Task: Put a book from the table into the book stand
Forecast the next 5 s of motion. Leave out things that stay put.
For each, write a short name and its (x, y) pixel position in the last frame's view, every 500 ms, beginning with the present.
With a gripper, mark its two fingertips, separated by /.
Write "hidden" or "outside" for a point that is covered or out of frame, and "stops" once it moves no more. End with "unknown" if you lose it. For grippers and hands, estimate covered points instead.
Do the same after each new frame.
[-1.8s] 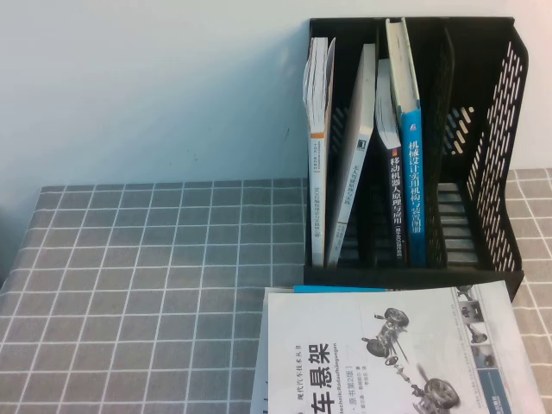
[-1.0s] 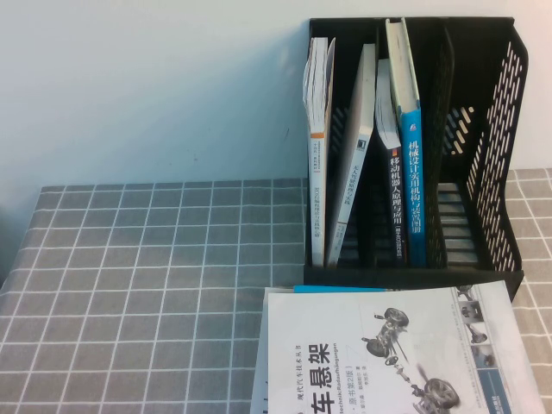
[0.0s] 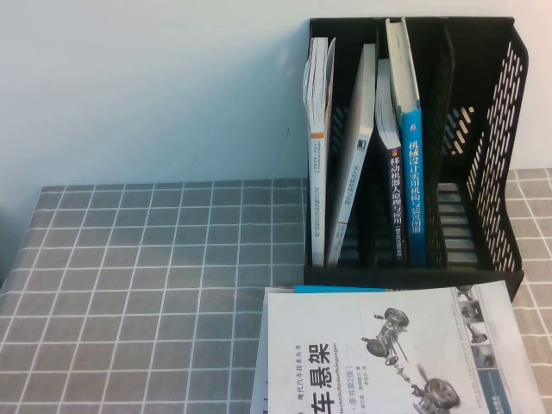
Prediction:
white car suspension book: (400, 369) (400, 369) (400, 369) (400, 369) (400, 369) (400, 369) (400, 369) (400, 369) (384, 370) (353, 372) (333, 374)
robot's left gripper: outside outside outside outside outside outside (126, 285)/(126, 285) (149, 318)/(149, 318) (153, 322)/(153, 322) stops
robot's right gripper: outside outside outside outside outside outside outside (544, 350)/(544, 350) (517, 355)/(517, 355) (458, 351)/(458, 351) (447, 347)/(447, 347)

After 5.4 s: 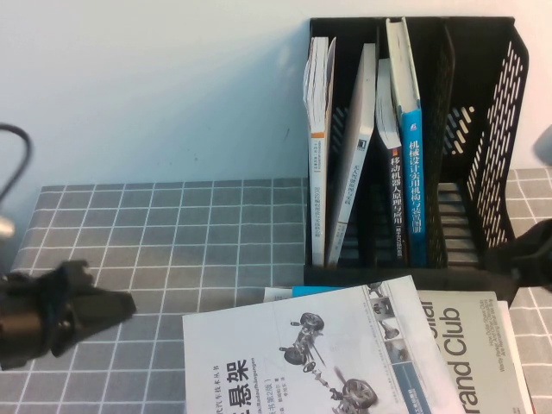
white car suspension book: (317, 375) (317, 375) (317, 375) (317, 375) (317, 375) (317, 375) (317, 374) (302, 310) (269, 177) (336, 97) (421, 38)
robot's left gripper: (129, 290)/(129, 290) (158, 311)/(158, 311) (162, 317)/(162, 317) (173, 352)/(173, 352) (169, 375)/(180, 335) (192, 392)/(208, 353) (228, 371)/(231, 365) (218, 330)/(221, 325) (177, 140)/(182, 137) outside outside
robot's right gripper: (491, 251)/(491, 251) (532, 263)/(532, 263) (539, 276)/(539, 276) (540, 279)/(540, 279) (540, 279)/(540, 279) (540, 277)/(540, 277) (540, 279)/(540, 279) (540, 279)/(540, 279) outside outside outside

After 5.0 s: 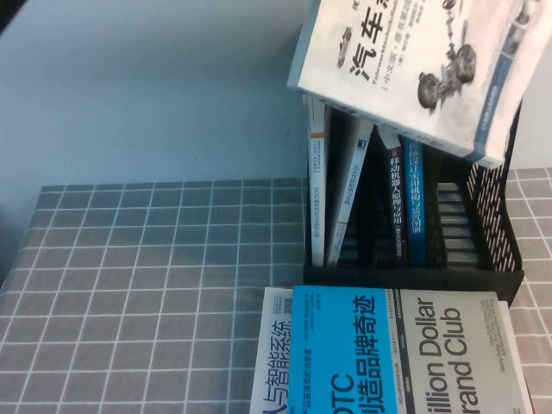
white car suspension book: (423, 34) (421, 77) (438, 97) (446, 115) (446, 141) (464, 152) (467, 148) stops
robot's left gripper: outside outside (398, 2)/outside (440, 35)/(452, 35) (425, 76)/(442, 75) (409, 40)/(438, 43) outside (266, 108)/(266, 108) (193, 208)/(193, 208) (201, 219)/(201, 219) (28, 271)/(28, 271)

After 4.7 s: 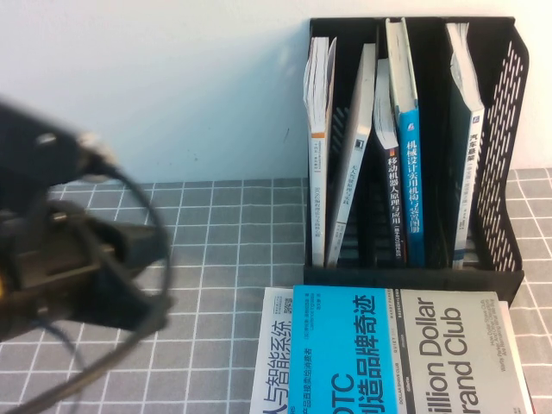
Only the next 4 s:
robot's left gripper: (152, 226)/(152, 226) outside outside stops

